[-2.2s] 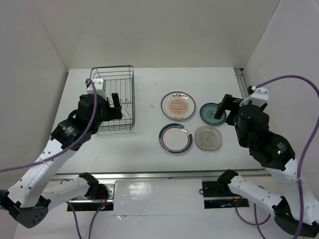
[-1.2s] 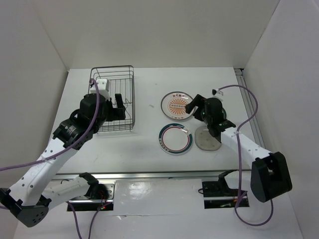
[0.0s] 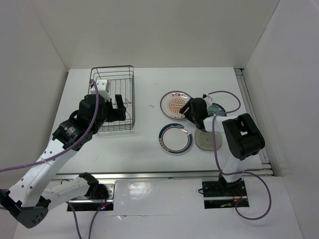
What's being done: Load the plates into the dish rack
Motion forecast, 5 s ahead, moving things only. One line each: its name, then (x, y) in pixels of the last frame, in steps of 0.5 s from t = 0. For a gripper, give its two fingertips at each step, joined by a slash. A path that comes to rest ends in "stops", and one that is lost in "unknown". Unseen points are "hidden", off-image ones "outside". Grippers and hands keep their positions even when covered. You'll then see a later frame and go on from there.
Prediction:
white plate with orange sunburst: (177, 105) (174, 103) (169, 100) (153, 105) (143, 117) (119, 107) (98, 96) hidden (97, 97) (101, 103) (101, 107)
robot's left gripper: (106, 107)/(125, 108) (106, 107)/(125, 108) (115, 109)/(133, 111) (120, 108)/(137, 112) (134, 113)/(134, 113) (110, 107)/(111, 107) (80, 94)/(80, 93) (80, 87)/(81, 87) (87, 92)/(87, 92) (87, 96)/(95, 96) (83, 88)/(102, 85)
robot's right gripper: (181, 109)/(190, 116) (185, 110)/(185, 110) (186, 102)/(186, 102) (168, 104)/(168, 104) (164, 110)/(164, 110) (159, 111)/(168, 105) (161, 114)/(171, 109) (163, 118)/(173, 111) (163, 122)/(173, 115) (162, 121)/(173, 115) (176, 125)/(191, 127)

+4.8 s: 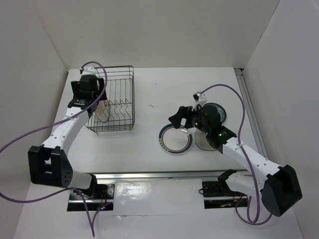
white plate with green and red rim: (175, 138) (175, 138) (175, 138) (175, 138) (170, 137) (165, 128) (162, 118) (154, 118) (145, 107) (119, 95) (105, 94)
robot's left gripper: (81, 95)/(99, 92) (90, 82)/(108, 81) (95, 84)/(112, 83) (96, 83)/(114, 84) (97, 84)/(115, 84) (105, 85)/(121, 86) (129, 92)/(139, 95) (141, 103)/(148, 106) (145, 104)/(145, 104) (97, 83)/(97, 83) (93, 90)/(93, 90)
robot's right gripper: (169, 118)/(183, 116) (187, 140)/(200, 146) (185, 149)/(197, 156) (181, 144)/(191, 151) (181, 145)/(182, 146) (179, 138)/(179, 138) (178, 122)/(178, 122) (171, 121)/(171, 121) (166, 115)/(178, 115) (166, 114)/(178, 114) (165, 118)/(178, 117)

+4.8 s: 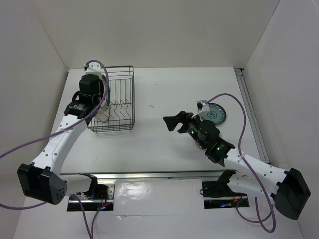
white plate with green and red rim: (104, 93) (105, 97) (109, 102) (111, 105) stops
small blue patterned plate: (213, 114) (213, 114) (213, 114) (213, 114) (213, 114) (213, 114) (211, 113) (207, 110) (189, 97) (164, 100) (153, 103)
robot's left gripper: (94, 89)/(94, 89) (96, 92)/(97, 92) (103, 95)/(104, 95) (100, 92)/(111, 92) (104, 86)/(121, 86) (112, 87)/(128, 89) (114, 87)/(130, 89) (115, 88)/(131, 90) (127, 91)/(140, 94) (140, 97)/(149, 98) (144, 98)/(144, 98)
robot's right gripper: (165, 117)/(178, 116) (167, 120)/(180, 119) (168, 119)/(181, 119) (189, 114)/(204, 119) (224, 114)/(234, 126) (219, 117)/(227, 127) (219, 114)/(224, 122) (219, 117)/(219, 117) (212, 101)/(212, 101) (172, 100)/(172, 100) (166, 99)/(166, 99)

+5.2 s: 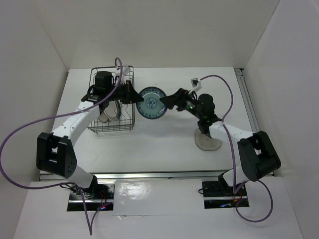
small blue patterned plate: (152, 103) (130, 99) (110, 95) (113, 100) (115, 103) (118, 106) stops
translucent grey glass plate: (208, 138) (208, 138) (208, 138) (208, 138) (208, 138) (208, 138) (208, 138) (208, 138) (208, 138) (195, 137) (179, 124)
robot's left gripper: (143, 99)/(143, 99) (103, 81)/(103, 81) (101, 91)/(101, 91) (104, 95)/(104, 95) (100, 94)/(114, 94) (97, 88)/(115, 87) (100, 87)/(119, 87) (101, 87)/(119, 88) (100, 87)/(118, 87) (100, 87)/(119, 87) (132, 97)/(144, 99)
robot's right gripper: (160, 98)/(169, 99) (164, 100)/(174, 99) (175, 104)/(185, 104) (182, 105)/(192, 106) (189, 105)/(199, 106) (202, 121)/(214, 130) (206, 140)/(218, 153) (208, 145)/(217, 156) (208, 147)/(214, 154) (208, 144)/(208, 144) (189, 121)/(189, 121)

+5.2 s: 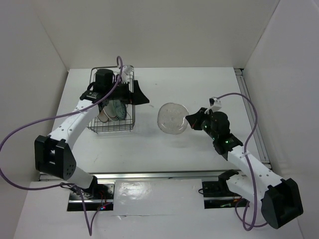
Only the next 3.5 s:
translucent grey glass plate: (173, 118) (167, 110) (149, 99) (126, 92) (116, 94) (118, 99) (122, 105) (124, 107)
robot's left gripper: (139, 100)/(149, 101) (150, 105)/(159, 107) (152, 103)/(153, 103) (113, 86)/(115, 86) (108, 93)/(110, 93) (112, 95)/(114, 95) (112, 97)/(123, 97) (103, 87)/(122, 87)
robot's right gripper: (187, 117)/(187, 117) (182, 105)/(182, 105) (167, 106)/(178, 106) (168, 106)/(181, 107) (169, 111)/(182, 112) (170, 113)/(183, 114) (172, 114)/(185, 114) (182, 104)/(198, 105)

